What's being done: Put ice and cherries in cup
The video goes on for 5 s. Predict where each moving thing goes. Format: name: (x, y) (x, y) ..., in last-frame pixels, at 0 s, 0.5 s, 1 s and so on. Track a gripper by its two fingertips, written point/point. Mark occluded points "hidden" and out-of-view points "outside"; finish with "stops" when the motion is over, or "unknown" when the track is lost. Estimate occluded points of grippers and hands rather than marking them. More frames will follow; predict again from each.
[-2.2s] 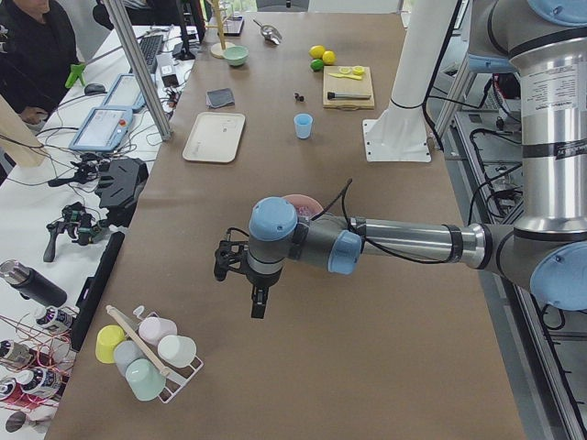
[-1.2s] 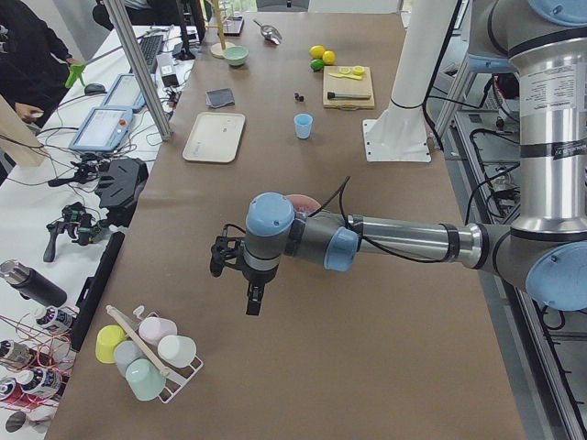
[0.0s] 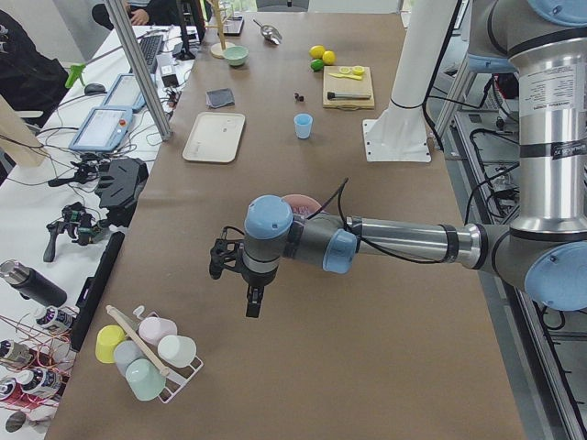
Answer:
robot's left gripper: (252, 312)/(257, 280) (252, 312)/(257, 280) (252, 313)/(257, 281) (252, 313)/(256, 281) (249, 313)/(255, 280) (248, 314)/(254, 282) (244, 310)/(251, 277) (246, 311)/(253, 278) (252, 307)/(259, 274) (251, 297)/(258, 265) (249, 290)/(257, 259)

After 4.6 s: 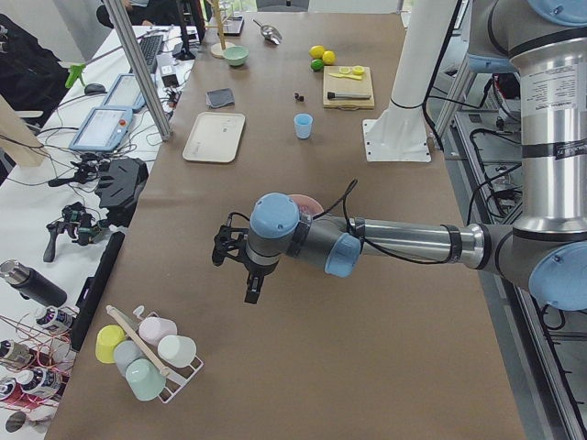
robot's left gripper: (250, 296)/(258, 264) (249, 289)/(257, 257) (258, 257)/(264, 229) (268, 235)/(275, 210) (274, 217)/(283, 195) (281, 216)/(291, 200) (283, 219)/(292, 205) (284, 222)/(293, 207) (283, 225)/(292, 212) stops

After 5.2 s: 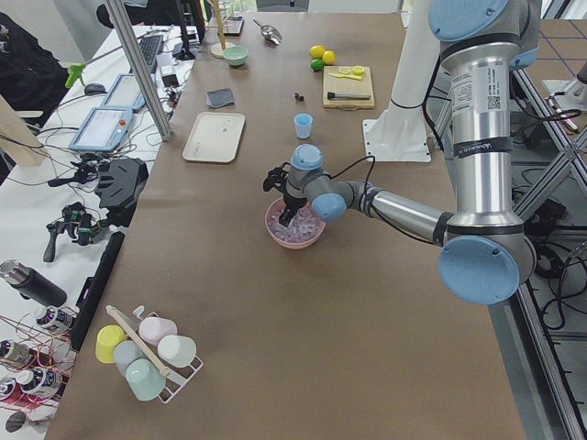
clear ice cube: (284, 223) (284, 223) (284, 222) (283, 214) (279, 192) (280, 164) (283, 140) (292, 129) (301, 119) (303, 117) hidden
robot's left gripper: (285, 226)/(293, 215) (285, 226)/(291, 217) (286, 224)/(290, 219) (286, 215)/(289, 210) (271, 193)/(274, 188) (260, 155)/(262, 149) (280, 133)/(280, 128) (291, 112)/(291, 107) (299, 112)/(300, 107) (301, 115)/(301, 110) (299, 120)/(299, 107)

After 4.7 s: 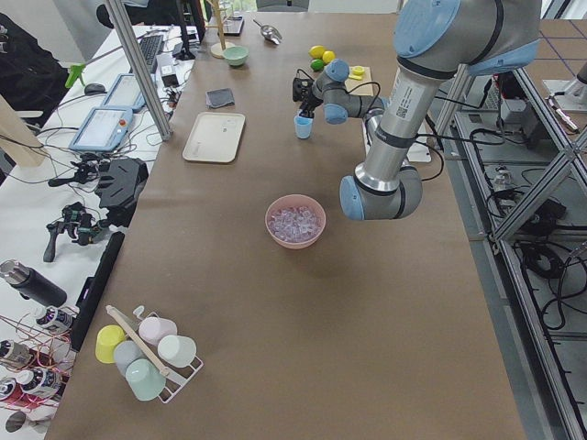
robot's left gripper: (301, 116)/(301, 110) (300, 121)/(300, 103) (300, 127)/(300, 109) (289, 166)/(293, 148) (287, 195)/(292, 177) (277, 215)/(284, 197) (268, 217)/(276, 200) (269, 220)/(276, 205) (271, 224)/(278, 210) (274, 229)/(282, 213) (280, 225)/(285, 214)

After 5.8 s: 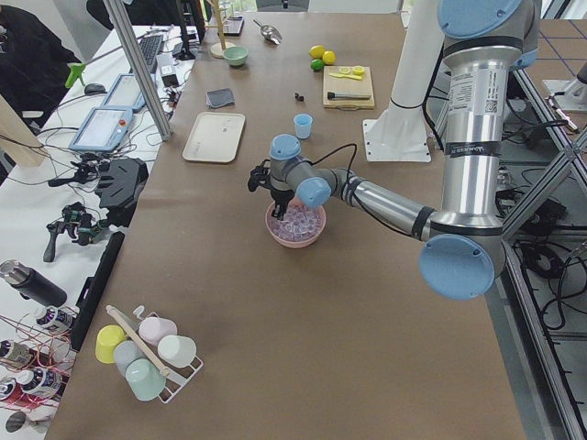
clear ice cube: (276, 219) (276, 176) (275, 133) (280, 113) (290, 114) (300, 115) hidden hidden hidden hidden hidden
robot's left gripper: (280, 219)/(282, 214) (266, 197)/(268, 191) (258, 132)/(259, 126) (288, 102)/(288, 97) (293, 107)/(294, 102) (294, 113)/(295, 109) (297, 114)/(298, 109) (299, 114)/(300, 109) (303, 115)/(305, 99) (292, 115)/(294, 95) (271, 126)/(274, 105)

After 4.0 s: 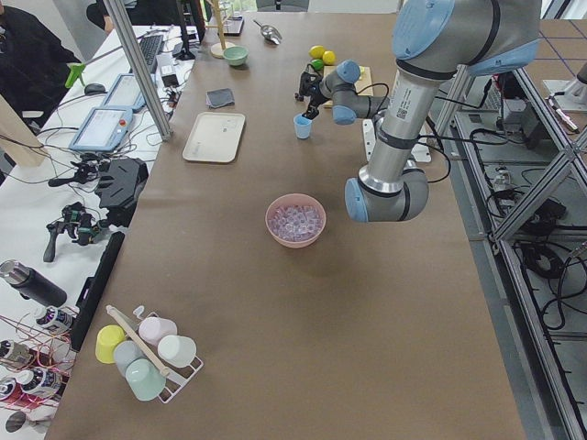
robot's left gripper: (303, 115)/(305, 99) (292, 115)/(294, 95) (271, 127)/(274, 105) (266, 164)/(271, 144) (275, 196)/(280, 176) (283, 206)/(289, 187) (286, 208)/(298, 191) (283, 211)/(297, 196) (280, 220)/(292, 208) stops

